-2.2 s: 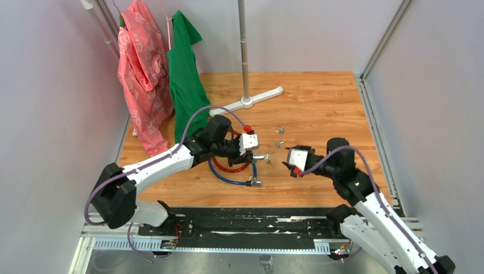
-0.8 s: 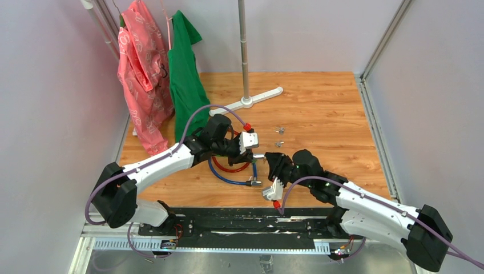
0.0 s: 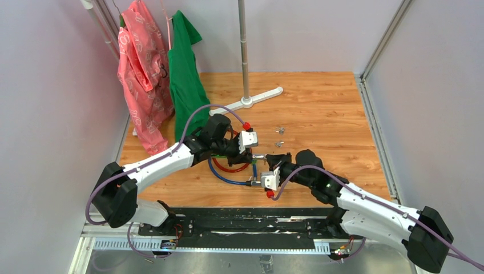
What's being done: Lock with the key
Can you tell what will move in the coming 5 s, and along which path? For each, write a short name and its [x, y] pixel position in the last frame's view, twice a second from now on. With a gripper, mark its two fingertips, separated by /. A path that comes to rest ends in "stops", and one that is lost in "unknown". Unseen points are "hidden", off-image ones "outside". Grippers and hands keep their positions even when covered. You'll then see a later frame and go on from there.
small silver keys: [268, 157] [267, 157] [268, 157] [268, 156] [268, 153] [268, 148] [270, 147] [270, 149] stops
robot's right gripper: [265, 157]/[265, 157] [271, 167]/[274, 153] [258, 168]/[261, 164] [256, 163]/[262, 156] [252, 158]/[257, 152] [255, 149]/[255, 149] [257, 150]/[257, 149] [259, 156]/[259, 155] [258, 162]/[262, 158] [261, 174]/[266, 166] [259, 170]/[266, 160]

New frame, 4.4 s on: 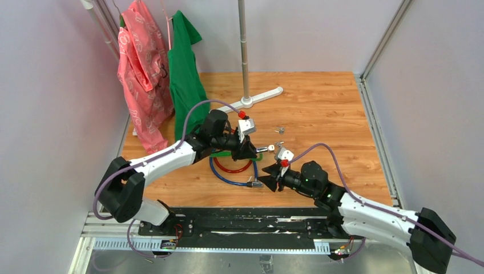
green cable lock: [237, 152] [237, 153] [237, 154] [237, 155] [237, 156] [237, 163] stops
robot's right gripper: [257, 176]/[262, 168] [261, 171]/[268, 161] [255, 162]/[260, 154] [257, 155]/[258, 154] [256, 158]/[257, 157] [254, 161]/[255, 160] [255, 165]/[255, 163] [257, 162]/[258, 161] [258, 165]/[261, 160] [262, 175]/[267, 166] [279, 138]/[285, 135]

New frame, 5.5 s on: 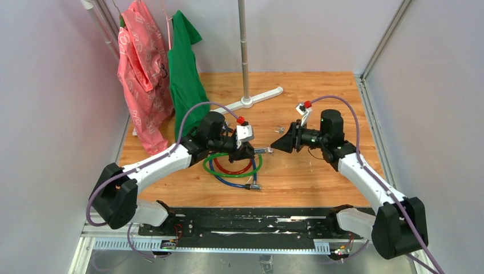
robot's right gripper: [271, 145]/[275, 142] [269, 150]/[271, 149] [268, 155]/[268, 155] [270, 156]/[270, 156] [273, 140]/[281, 141] [282, 155]/[281, 148] [276, 152]/[273, 148] [270, 155]/[269, 153] [269, 155]/[269, 155] [267, 157]/[267, 157] [271, 165]/[272, 155]

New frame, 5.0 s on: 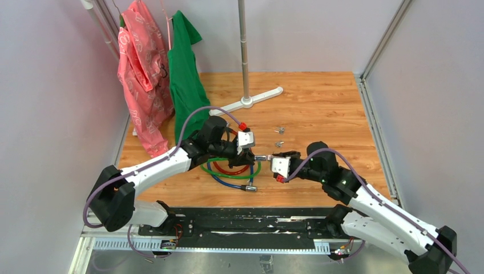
robot's right gripper: [271, 165]/[272, 155] [265, 168]/[267, 164] [258, 168]/[264, 161] [256, 164]/[262, 158] [258, 162]/[258, 161] [260, 163]/[260, 163] [259, 165]/[264, 158] [267, 167]/[273, 158] [272, 152]/[279, 149] [271, 158]/[274, 156] [271, 159]/[271, 159]

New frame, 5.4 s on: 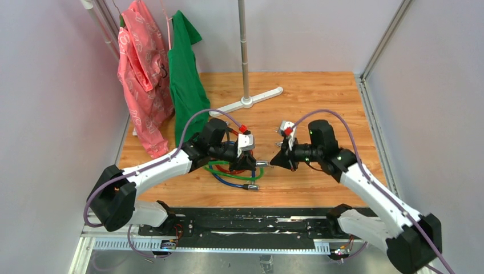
robot's right gripper: [270, 162]/[270, 162] [267, 161]/[267, 161] [268, 166]/[266, 154] [279, 154]/[289, 149] [272, 159]/[277, 165] [266, 156]/[272, 163] [266, 160]/[271, 165] [268, 162]/[269, 162] [268, 159]/[268, 159] [267, 163]/[272, 161] [275, 166]/[281, 154]

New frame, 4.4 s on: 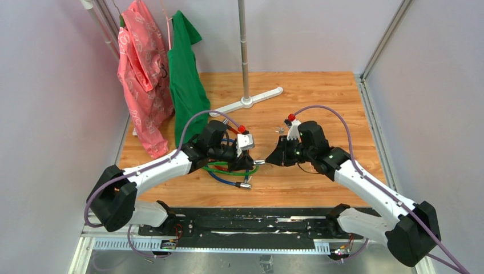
small silver keys: [268, 163] [268, 164] [268, 164] [268, 164] [274, 163] [292, 158] [300, 159] [298, 163] stops
robot's right gripper: [268, 160]/[269, 160] [276, 164]/[283, 153] [266, 165]/[267, 155] [267, 169]/[267, 160] [266, 161]/[266, 161] [293, 160]/[293, 160] [299, 152]/[300, 152] [274, 156]/[282, 145] [257, 171]/[258, 155] [254, 170]/[255, 154] [253, 169]/[254, 155]

